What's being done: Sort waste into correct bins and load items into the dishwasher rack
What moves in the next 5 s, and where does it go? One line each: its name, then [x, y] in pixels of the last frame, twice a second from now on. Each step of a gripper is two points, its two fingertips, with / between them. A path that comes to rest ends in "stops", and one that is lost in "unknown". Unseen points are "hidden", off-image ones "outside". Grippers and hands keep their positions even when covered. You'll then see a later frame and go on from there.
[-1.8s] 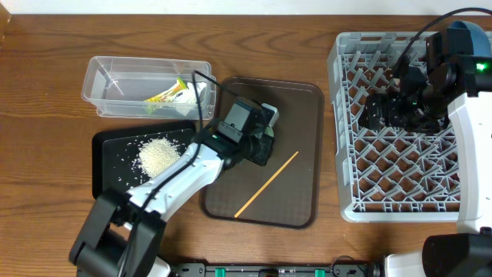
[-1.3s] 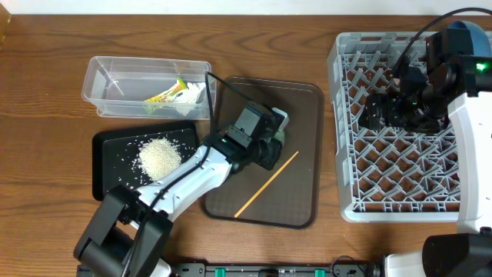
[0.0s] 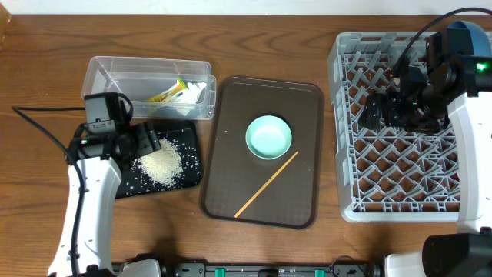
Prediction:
small mint green bowl: [268, 137] [268, 137] [268, 137] [268, 137] [268, 137] [268, 137] [267, 138] [273, 130] [318, 103] [400, 71] [440, 59]
robot's right gripper: [360, 122]/[399, 125] [360, 121]/[399, 124] [352, 108]/[388, 111] [292, 108]/[329, 100] [270, 126]/[303, 121] [277, 135]/[294, 134] [282, 136]/[290, 135] [288, 138]/[288, 138] [351, 77]/[351, 77] [442, 55]/[442, 55] [443, 63]/[443, 63]

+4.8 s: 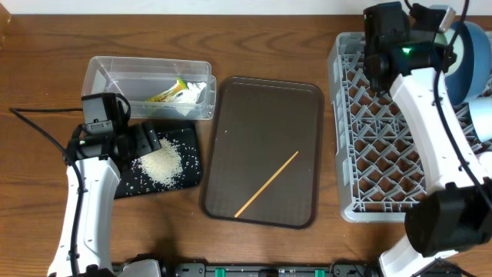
small mint green bowl: [449, 52] [428, 70] [420, 77] [407, 83] [393, 98] hidden hidden [387, 105] stops
robot's right gripper: [453, 58]/[453, 58] [432, 70]/[432, 70] [426, 80]/[426, 80] [409, 86]/[409, 86] [374, 104]/[394, 101] [322, 98]/[361, 104] [252, 147]/[288, 153] [259, 172]/[292, 181] [263, 175]/[289, 182] [272, 180]/[283, 182] [268, 171]/[271, 172]

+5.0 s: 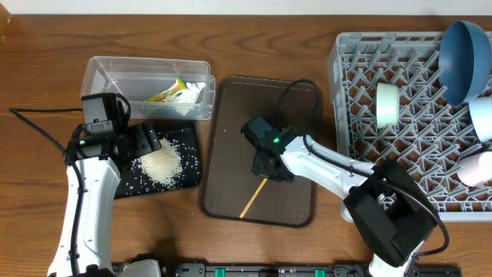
wooden chopstick: [266, 179] [275, 169] [310, 156] [344, 150] [357, 152] [355, 161] stops
robot's left gripper: [117, 148]/[152, 136] [117, 148]/[152, 136] [117, 148]/[152, 137] [117, 148]/[152, 137] [117, 148]/[152, 136] [117, 148]/[152, 136] [117, 148]/[152, 136] [119, 148]/[153, 136] [155, 143]/[188, 136] [158, 165]/[192, 163] [139, 164]/[180, 167]
robot's right gripper: [268, 171]/[271, 172] [273, 163]/[273, 163] [306, 139]/[306, 139] [355, 137]/[355, 137] [365, 138]/[365, 138] [358, 146]/[358, 146] [353, 141]/[363, 141] [357, 106]/[398, 114] [378, 118]/[419, 128] [378, 136]/[418, 146] [374, 158]/[417, 164]

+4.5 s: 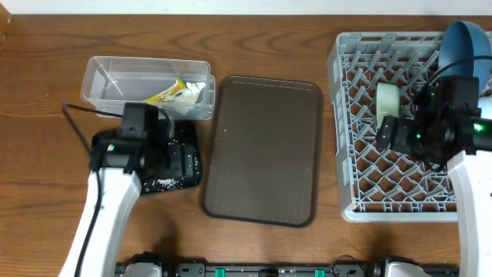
robot's left gripper: [158, 165]/[192, 163] [139, 164]/[180, 167] [135, 168]/[177, 172] [135, 168]/[177, 172] [135, 168]/[177, 172] [135, 168]/[178, 172] [135, 168]/[178, 172] [135, 168]/[178, 172] [135, 168]/[178, 172] [135, 168]/[178, 172] [134, 174]/[176, 177]
robot's right gripper: [378, 136]/[418, 146] [374, 158]/[417, 164] [370, 177]/[413, 183] [370, 179]/[412, 185] [372, 181]/[415, 187] [363, 165]/[406, 163] [359, 155]/[401, 151] [354, 160]/[396, 154] stops

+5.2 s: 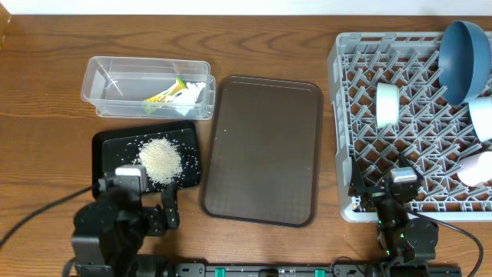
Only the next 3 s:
robot's left gripper: [135, 182]/[176, 185] [145, 170]/[182, 172] [142, 152]/[180, 155] [144, 156]/[182, 159] stops

